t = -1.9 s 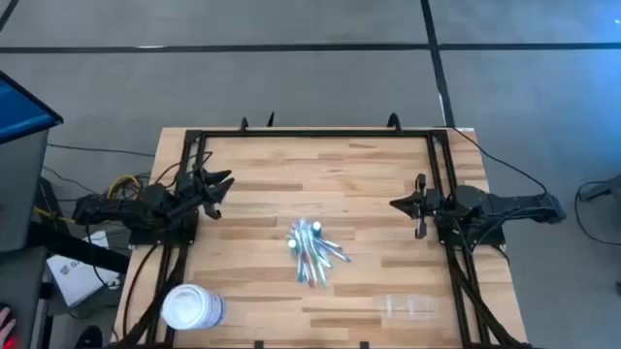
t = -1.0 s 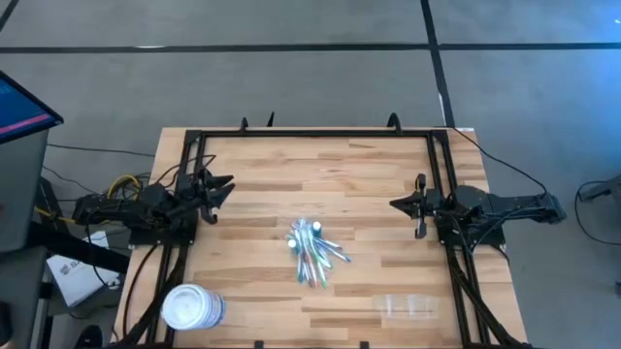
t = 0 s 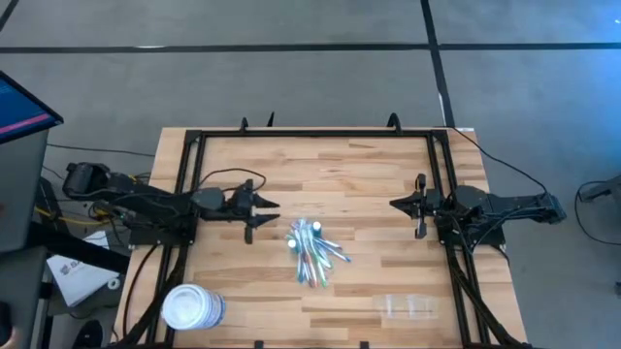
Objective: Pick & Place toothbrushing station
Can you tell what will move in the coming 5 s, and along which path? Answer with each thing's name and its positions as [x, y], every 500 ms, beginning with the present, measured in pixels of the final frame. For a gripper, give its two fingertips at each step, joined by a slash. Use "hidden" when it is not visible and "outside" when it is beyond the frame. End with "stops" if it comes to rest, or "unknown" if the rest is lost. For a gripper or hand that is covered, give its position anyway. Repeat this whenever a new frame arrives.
robot's left gripper: [281, 207]/[281, 216] [287, 224]/[286, 232] [290, 233]/[288, 242] [295, 236]/[293, 245] [295, 235]/[293, 246] [295, 235]/[293, 248] [295, 236]/[292, 249] [295, 236]/[293, 249] [299, 240]/[297, 253] stops

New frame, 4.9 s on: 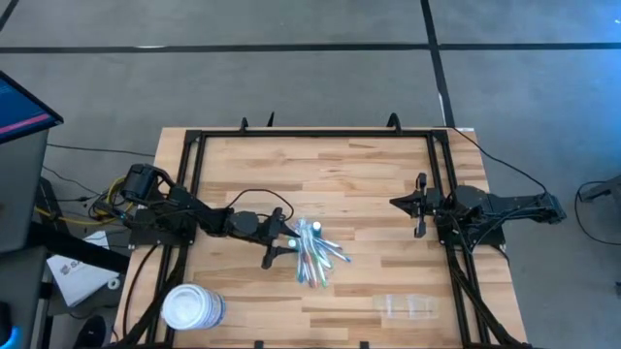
small teal bottle with white cap: [293, 247] [293, 247] [293, 245] [293, 240] [299, 232] [310, 220] [322, 215] [333, 213] stops
robot's left gripper: [300, 239]/[298, 252] [299, 242]/[298, 250] [299, 243]/[298, 249] [300, 237]/[299, 243] [300, 227]/[300, 233] [316, 212]/[317, 218] [327, 206]/[329, 211] [338, 205]/[340, 210] stops
robot's right gripper: [389, 201]/[389, 201] [389, 201]/[389, 201] [389, 201]/[389, 201] [389, 201]/[389, 201] [389, 201]/[389, 201] [390, 200]/[390, 200] [383, 209]/[383, 209] [360, 223]/[360, 223] [343, 227]/[343, 220] [338, 224]/[339, 211] [337, 220]/[338, 210]

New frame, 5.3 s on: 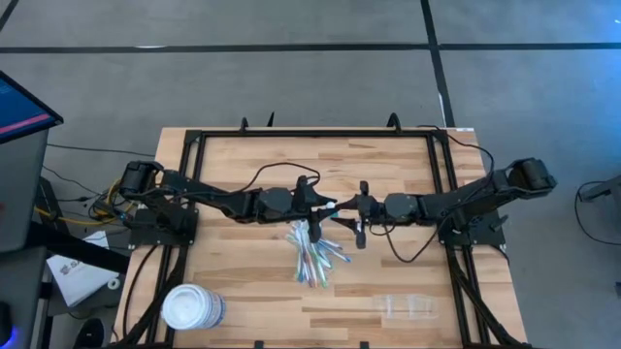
small teal bottle with white cap: [332, 210] [331, 211] [331, 212] [331, 213] [334, 220] [347, 241] [360, 266] [374, 276] [392, 272] [409, 277] [410, 285]
robot's left gripper: [337, 201]/[339, 207] [337, 202]/[339, 208] [337, 202]/[339, 209] [337, 202]/[339, 209] [329, 198]/[331, 206] [317, 205]/[319, 212] stops
robot's right gripper: [331, 219]/[332, 208] [326, 216]/[327, 209] [326, 216]/[327, 210] [326, 216]/[327, 211] [328, 220]/[329, 215] [345, 247]/[344, 242] [360, 279]/[357, 274] [370, 281]/[369, 275] [389, 276]/[388, 270] [406, 281]/[405, 275] [405, 288]/[404, 282]

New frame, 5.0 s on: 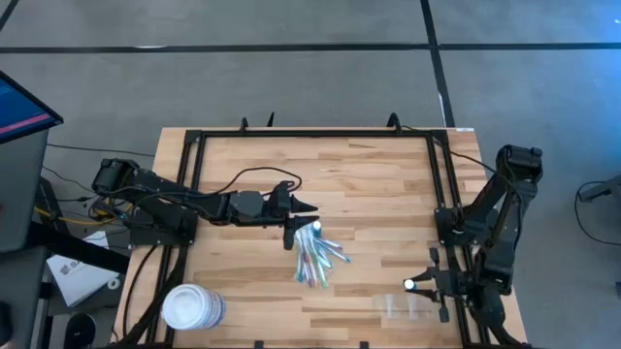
small teal bottle with white cap: [410, 285] [409, 289] [407, 295] [406, 297] [402, 297] [404, 300] [407, 305] stops
robot's right gripper: [405, 288]/[404, 282] [404, 294]/[403, 288] [403, 299]/[402, 293] [401, 302]/[400, 296] [397, 302]/[396, 293] [398, 303]/[397, 294] [397, 304]/[396, 296] [397, 307]/[396, 298] [388, 291]/[387, 283] [371, 259]/[372, 251] [361, 239]/[363, 232]

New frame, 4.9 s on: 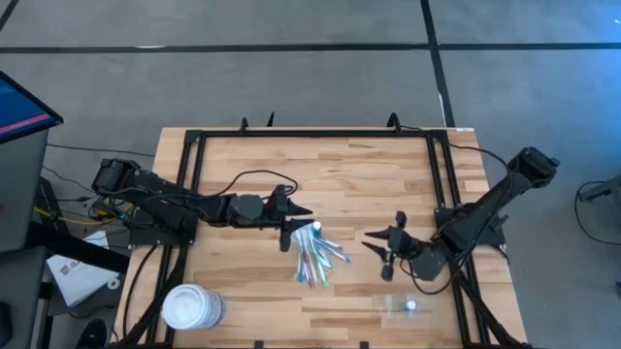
small teal bottle with white cap: [316, 230] [316, 230] [316, 230] [316, 230] [317, 229] [317, 229] [325, 226] [335, 222] [342, 217] stops
robot's left gripper: [313, 213]/[314, 220] [312, 216]/[313, 223] [313, 217]/[315, 227] [315, 218]/[317, 229] [319, 219]/[322, 230] [320, 221]/[321, 229] [321, 221]/[322, 226] [336, 215]/[337, 221] [342, 208]/[344, 214] stops
robot's right gripper: [362, 241]/[365, 234] [357, 236]/[360, 229] [358, 237]/[360, 230] [358, 236]/[360, 229] [358, 236]/[360, 229] [358, 236]/[360, 229] [358, 235]/[360, 228] [356, 230]/[358, 223] [352, 223]/[354, 216] [347, 220]/[350, 214] [340, 221]/[343, 214]

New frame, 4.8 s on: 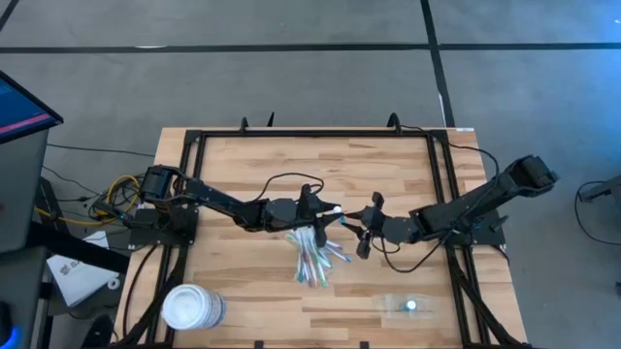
small teal bottle with white cap: [340, 215] [339, 215] [338, 214] [338, 214] [338, 212] [338, 211] [340, 208] [340, 209] [340, 210] [341, 216] [350, 229]
robot's left gripper: [341, 206]/[343, 212] [341, 207]/[343, 212] [341, 207]/[343, 213] [341, 207]/[343, 212] [341, 204]/[343, 209] [342, 202]/[345, 207] [342, 202]/[345, 207] [342, 201]/[344, 207] [342, 201]/[345, 208] [336, 197]/[338, 204] [328, 202]/[331, 209]
robot's right gripper: [342, 223]/[344, 216] [341, 221]/[343, 214] [342, 218]/[345, 212] [339, 218]/[344, 206] [338, 215]/[342, 205] [337, 213]/[341, 203] [337, 209]/[340, 203] [338, 209]/[340, 204] [338, 213]/[340, 208] [338, 217]/[340, 212] [348, 233]/[349, 228]

